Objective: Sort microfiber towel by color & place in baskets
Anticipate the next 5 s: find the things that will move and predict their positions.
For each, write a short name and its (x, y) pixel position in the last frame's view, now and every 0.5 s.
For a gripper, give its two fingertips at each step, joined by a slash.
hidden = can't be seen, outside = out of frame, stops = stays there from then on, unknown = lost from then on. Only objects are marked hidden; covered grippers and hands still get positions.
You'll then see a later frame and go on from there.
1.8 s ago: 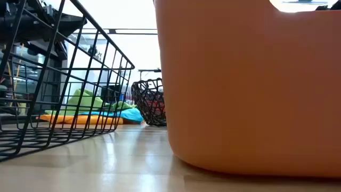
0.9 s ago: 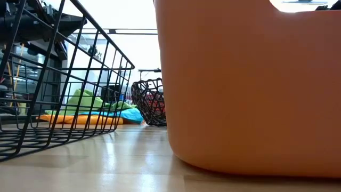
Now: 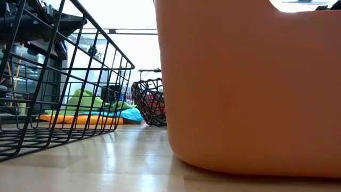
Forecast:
robot's right gripper: (269, 54)/(269, 54) (269, 54)/(269, 54) (269, 54)/(269, 54) (269, 54)/(269, 54) (266, 28)/(266, 28) (248, 11)/(248, 12) (245, 81)/(257, 84) (243, 107)/(259, 109) (243, 96)/(244, 97) (225, 2)/(225, 2) (204, 20)/(204, 20)

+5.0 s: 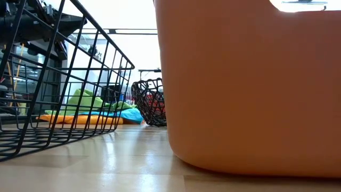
green towel: hidden hidden (169, 117) (169, 117) (169, 117) (169, 117) (169, 117) (169, 117) (169, 117) (169, 117) (167, 107)
robot's right gripper: (204, 20)/(204, 20) (192, 54)/(192, 55) (192, 41)/(196, 56) outside outside outside outside outside (185, 6)/(185, 6) (192, 54)/(193, 56) (197, 33)/(204, 50)

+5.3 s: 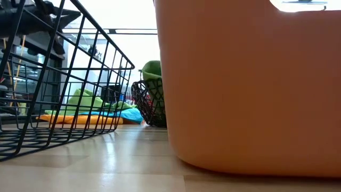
light green towel: (90, 104) (90, 104) (90, 104) (90, 104) (90, 104) (90, 104) (90, 105) (90, 105) (91, 102) (107, 72) (151, 28)
robot's left gripper: (80, 14)/(80, 14) (109, 9)/(109, 9) (105, 43)/(105, 43) (106, 63)/(106, 63) (93, 82)/(96, 83) (84, 86)/(92, 88) (82, 94)/(90, 97) (82, 93)/(90, 96) (86, 98)/(88, 99) (107, 35)/(107, 35) (162, 0)/(162, 0)
robot's right gripper: (200, 26)/(207, 44) (195, 30)/(203, 43) (195, 32)/(203, 44) (197, 34)/(205, 45) (197, 34)/(205, 46) (195, 42)/(202, 52) (190, 43)/(199, 54) (189, 42)/(198, 54) (189, 41)/(197, 52) (199, 13)/(202, 23) outside/(217, 6)

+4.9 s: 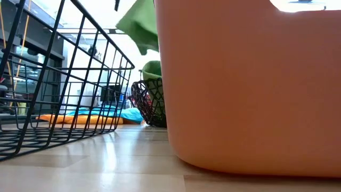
light green towel: (149, 21) (158, 55) (166, 90) stops
green towel: (164, 91) (164, 95) (164, 100) stops
blue towel: hidden hidden hidden hidden hidden hidden hidden hidden (282, 13) (235, 12) (177, 9)
robot's left gripper: outside (179, 45)/(180, 44) (166, 44)/(172, 36) (134, 8)/outside (118, 4)/outside outside (102, 2)/outside (109, 10)/(117, 6) (115, 11)/(123, 0) outside outside
robot's right gripper: outside/(215, 8) (216, 1)/(220, 10) (234, 30)/(239, 36) (262, 98)/(271, 98) (254, 114)/(264, 115) (254, 97)/(254, 97) (241, 21)/(241, 21) outside outside outside outside

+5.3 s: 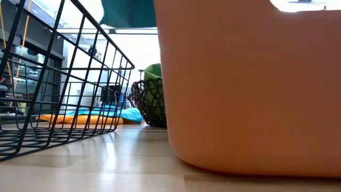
blue towel: (141, 8) (97, 10) (77, 23) (62, 38) (48, 53) (39, 87) (37, 90) stops
robot's right gripper: outside outside outside outside outside outside/(114, 28) outside/(259, 9) outside outside outside outside

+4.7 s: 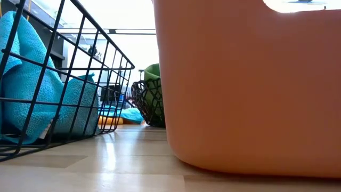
blue towel: (37, 90) (37, 90) (37, 90) (37, 90) (37, 90) (37, 90) (37, 92) (37, 99) (37, 107) stops
blue towel: hidden hidden hidden hidden hidden (127, 14) (75, 30) (51, 41) (56, 63) (65, 79) (65, 79)
robot's right gripper: outside outside outside outside outside outside outside outside outside/(102, 40) outside/(98, 5) outside/(154, 20)

